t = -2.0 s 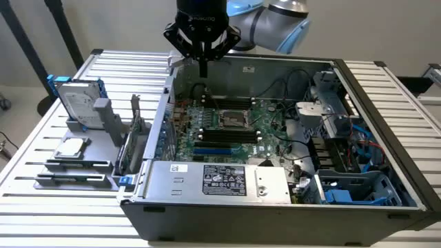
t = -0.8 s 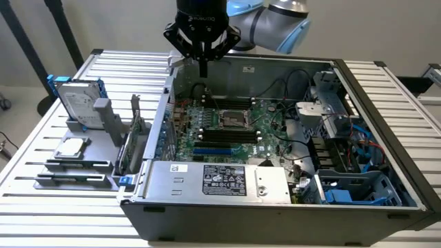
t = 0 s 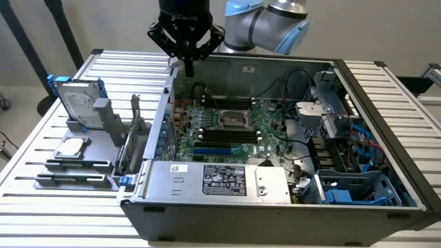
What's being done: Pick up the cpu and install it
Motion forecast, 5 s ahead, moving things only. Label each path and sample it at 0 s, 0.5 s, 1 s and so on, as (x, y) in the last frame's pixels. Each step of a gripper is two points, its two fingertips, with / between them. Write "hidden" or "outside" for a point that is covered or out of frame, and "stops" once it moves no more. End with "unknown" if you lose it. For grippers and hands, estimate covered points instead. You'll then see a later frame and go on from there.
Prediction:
gripper: (189, 75)/(189, 75) (178, 75)/(177, 75) (166, 75)/(165, 75) (154, 76)/(154, 76) (143, 78)/(142, 78) (131, 80)/(131, 80) (120, 82)/(120, 82) (109, 84)/(109, 84) (98, 85)/(98, 85) (87, 87)/(87, 87) (76, 89)/(76, 89)

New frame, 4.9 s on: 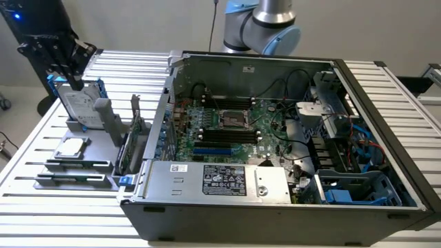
gripper: (79, 89)/(78, 89) (68, 90)/(68, 90) (57, 92)/(57, 92) (55, 92)/(55, 92) (55, 92)/(55, 92) (55, 92)/(55, 92) (59, 92)/(52, 92) (64, 92)/(46, 91) (67, 93)/(42, 91) (67, 98)/(43, 96) (66, 103)/(42, 101)

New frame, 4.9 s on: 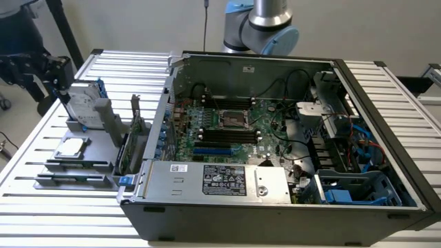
gripper: (66, 102)/(42, 100) (65, 107)/(41, 105) (66, 110)/(42, 109) (65, 113)/(40, 112) (66, 116)/(42, 115) (68, 119)/(44, 118) (70, 122)/(46, 121) (73, 124)/(46, 123) (76, 127)/(50, 126) (78, 129)/(52, 129) (80, 132)/(54, 132)

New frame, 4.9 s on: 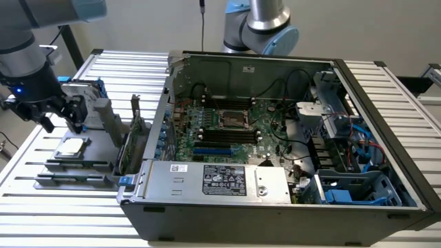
gripper: (79, 132)/(53, 131) (80, 135)/(55, 135) (81, 139)/(56, 139) (81, 140)/(56, 140) (82, 141)/(56, 140) (83, 143)/(58, 142) (83, 144)/(58, 143) stops

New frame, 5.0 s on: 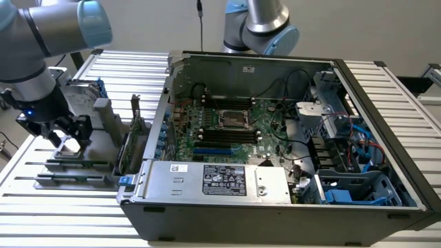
silver square CPU: (71, 147) (71, 147) (71, 147) (71, 147) (71, 147) (71, 147) (70, 146) (69, 145) (65, 140) (61, 134) (58, 127)
gripper: (84, 146)/(60, 145) (85, 147)/(61, 146) (85, 148)/(61, 146) (83, 148)/(63, 147) (83, 148)/(64, 147) (83, 148)/(64, 147) (82, 148)/(64, 147) (81, 146)/(62, 145) (78, 141)/(58, 140) (74, 135)/(53, 133) (69, 128)/(48, 127)

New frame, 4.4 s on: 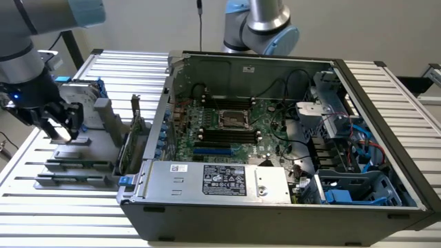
silver square CPU: (62, 135) (59, 128) (56, 121) (53, 114) (53, 106) (59, 97) (67, 91) (76, 85) (88, 84) (101, 82) (111, 82)
gripper: (74, 136)/(54, 135) (70, 129)/(49, 128) (66, 122)/(44, 121) (64, 114)/(41, 113) (69, 107)/(46, 105) (75, 98)/(52, 97) (83, 91)/(59, 89) (93, 87)/(69, 85) (105, 85)/(81, 83) (118, 84)/(93, 82) (130, 83)/(105, 81)

